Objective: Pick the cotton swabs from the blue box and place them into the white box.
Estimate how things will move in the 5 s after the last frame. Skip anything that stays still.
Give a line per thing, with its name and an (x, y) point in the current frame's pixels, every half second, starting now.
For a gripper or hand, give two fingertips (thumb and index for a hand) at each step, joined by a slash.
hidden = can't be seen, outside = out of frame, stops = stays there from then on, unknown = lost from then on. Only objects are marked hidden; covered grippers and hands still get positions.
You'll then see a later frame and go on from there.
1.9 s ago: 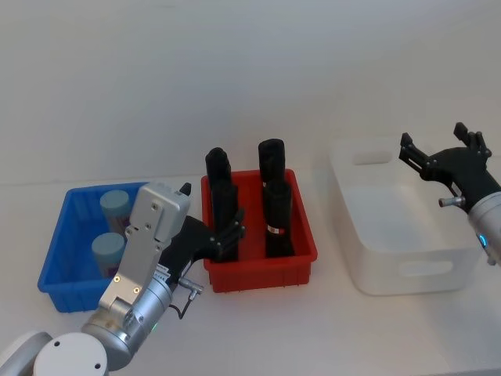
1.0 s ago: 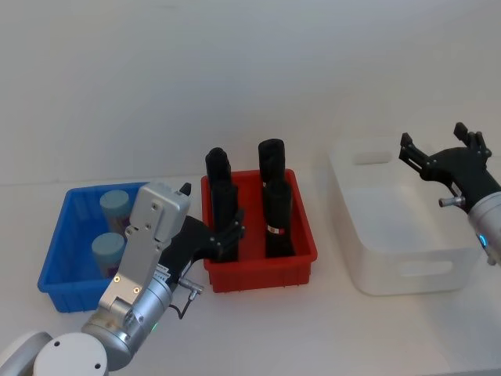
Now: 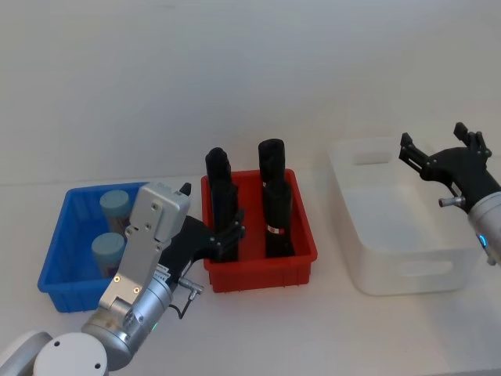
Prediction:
cotton swab jar with light blue lid: (110, 256) (110, 256) hidden (110, 256) (110, 256) (110, 256) (111, 255) (113, 252) (123, 235) (138, 209) (163, 190)
left robot hand: (241, 211)/(187, 186) (221, 208)/(168, 184) (187, 210)/(136, 195) (160, 217)/(110, 205) (143, 226)/(93, 217) (134, 235)/(85, 227) (130, 237)/(86, 230) (128, 235)/(92, 229) (137, 218)/(104, 210) (154, 192)/(120, 180) (179, 175)/(146, 158)
robot's left gripper: (187, 190)/(238, 214) (170, 189)/(220, 211) (136, 199)/(184, 215) (108, 208)/(154, 219) (95, 219)/(140, 228) (85, 231)/(130, 239) (86, 237)/(129, 244) (97, 239)/(125, 244) (95, 215)/(125, 221) (110, 180)/(140, 190) (146, 162)/(174, 178)

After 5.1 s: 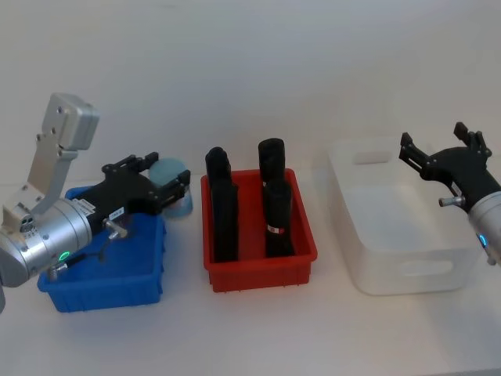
cotton swab jar with light blue lid: (171, 189) (209, 193) (230, 195) (238, 196) (240, 197) (240, 197) (240, 197) (230, 199) (222, 201) stops
left robot hand: (186, 174)/(154, 156) (224, 178)/(195, 157) (244, 180)/(217, 157) (253, 181)/(225, 157) stops
right robot hand: (406, 136)/(459, 125) (406, 136)/(459, 125) (394, 137)/(447, 124) (376, 140)/(427, 122) (339, 157)/(383, 129) (300, 186)/(334, 149) (279, 215)/(299, 164) (249, 213)/(275, 168) (237, 222)/(259, 175) (236, 233)/(246, 184) (237, 220)/(264, 177)
robot's left gripper: (155, 161)/(183, 177) (200, 161)/(225, 181) (221, 162)/(244, 183) (227, 163)/(250, 184) stops
robot's right gripper: (404, 138)/(454, 128) (404, 138)/(454, 128) (401, 138)/(451, 126) (376, 142)/(423, 124) (339, 159)/(381, 131) (299, 188)/(334, 150) (268, 206)/(298, 166) (248, 214)/(275, 171) (235, 224)/(258, 179) (234, 234)/(254, 188) (238, 222)/(262, 182)

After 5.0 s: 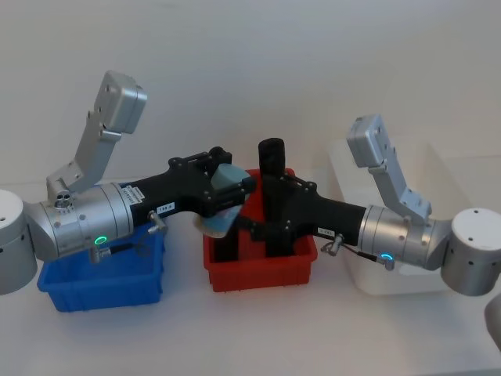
cotton swab jar with light blue lid: (222, 201) (220, 201) (220, 201) (220, 201) (221, 201) (221, 201) (221, 201) (228, 201) (235, 199) stops
right robot hand: (237, 220)/(264, 177) (242, 208)/(266, 172) (242, 214)/(266, 178) (242, 221)/(265, 184) (242, 228)/(265, 190) (230, 226)/(255, 191) (218, 225)/(245, 192) (215, 221)/(242, 188) (217, 217)/(242, 186) stops
robot's right gripper: (238, 222)/(262, 182) (237, 206)/(265, 175) (236, 215)/(263, 182) (242, 232)/(266, 196) (241, 230)/(264, 195) (230, 228)/(252, 194) (218, 227)/(241, 195) (215, 220)/(240, 190) (217, 215)/(244, 186) (218, 211)/(237, 190) (217, 213)/(235, 192)

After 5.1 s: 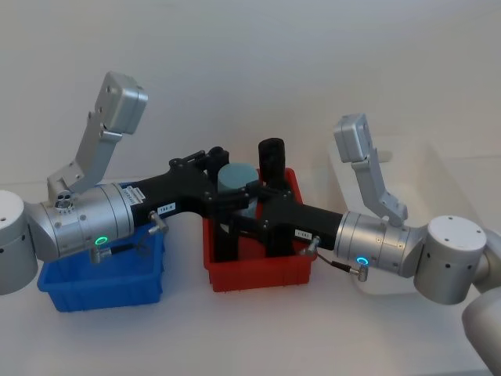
cotton swab jar with light blue lid: (239, 199) (248, 211) (278, 194) (322, 167) (372, 150) (418, 156) (442, 178) (370, 212) (352, 219) stops
left robot hand: (258, 185)/(225, 154) (259, 187)/(217, 153) (258, 186)/(217, 153) (259, 189)/(217, 153) (259, 189)/(217, 153) (259, 189)/(217, 153) (259, 189)/(217, 153) (259, 189)/(217, 153) (259, 189)/(217, 153) (259, 189)/(217, 153) (257, 193)/(214, 159)
right robot hand: (218, 217)/(243, 189) (228, 215)/(252, 189) (261, 196)/(286, 174) (303, 162)/(331, 151) (352, 143)/(383, 138) (398, 146)/(431, 147) (422, 165)/(455, 166) (423, 170)/(467, 167) (428, 157)/(476, 154) (441, 137)/(491, 136) (429, 150)/(480, 146)
robot's right gripper: (217, 214)/(235, 193) (223, 213)/(242, 193) (254, 193)/(275, 177) (299, 162)/(323, 150) (351, 141)/(377, 132) (399, 144)/(428, 140) (424, 167)/(454, 164) (421, 173)/(465, 169) (424, 161)/(469, 157) (439, 137)/(486, 135) (436, 141)/(483, 138)

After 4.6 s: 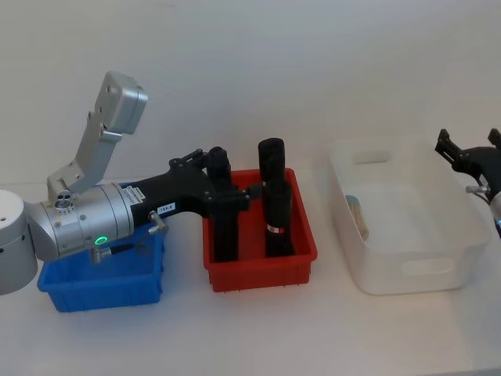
left robot hand: (259, 189)/(217, 153) (257, 195)/(213, 161) (255, 201)/(210, 168) (252, 206)/(204, 176) (245, 210)/(193, 183) (242, 211)/(187, 185) stops
right robot hand: (444, 132)/(494, 132) (425, 154)/(476, 150) (407, 176)/(459, 168) (389, 198)/(441, 185) (371, 220)/(424, 204) (367, 226)/(421, 208) (367, 226)/(421, 208) (355, 224)/(406, 204) (333, 219)/(379, 197) (300, 214)/(342, 188) (277, 214)/(314, 186)
robot's left gripper: (223, 158)/(257, 190) (220, 163)/(256, 195) (213, 172)/(254, 202) (204, 179)/(249, 208) (193, 187)/(242, 213) (188, 190)/(239, 214) stops
robot's right gripper: (441, 134)/(488, 133) (433, 145)/(480, 142) (411, 170)/(460, 162) (388, 199)/(437, 186) (369, 224)/(419, 206) (367, 227)/(417, 209) (367, 227)/(417, 209) (362, 227)/(411, 208) (335, 221)/(379, 199) (302, 215)/(341, 189) (276, 214)/(311, 187)

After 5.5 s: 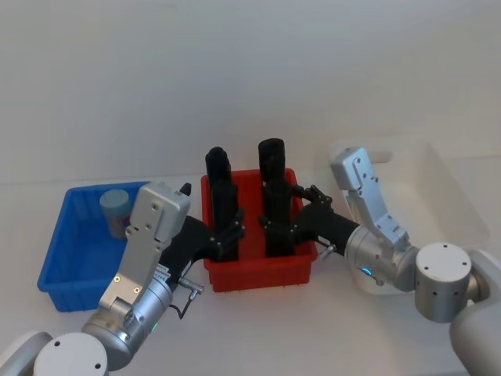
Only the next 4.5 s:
black folded umbrella: (278, 219) (274, 219) (273, 211) (287, 178) (318, 174) (353, 177) (387, 181) (385, 195) (383, 209) (381, 220)
right robot hand: (262, 219)/(294, 189) (257, 214)/(285, 196) (264, 208)/(282, 188) (276, 168)/(298, 153) (307, 163)/(331, 150) (343, 168)/(367, 154) (379, 172)/(404, 158) (375, 172)/(409, 157) (370, 172)/(414, 155) (367, 172)/(418, 154)
robot's right gripper: (261, 218)/(293, 190) (255, 214)/(279, 194) (260, 199)/(275, 187) (273, 161)/(288, 151) (312, 132)/(328, 124) (361, 136)/(379, 129) (380, 158)/(397, 151) (370, 171)/(410, 155) (366, 174)/(415, 155) (366, 174)/(415, 155)

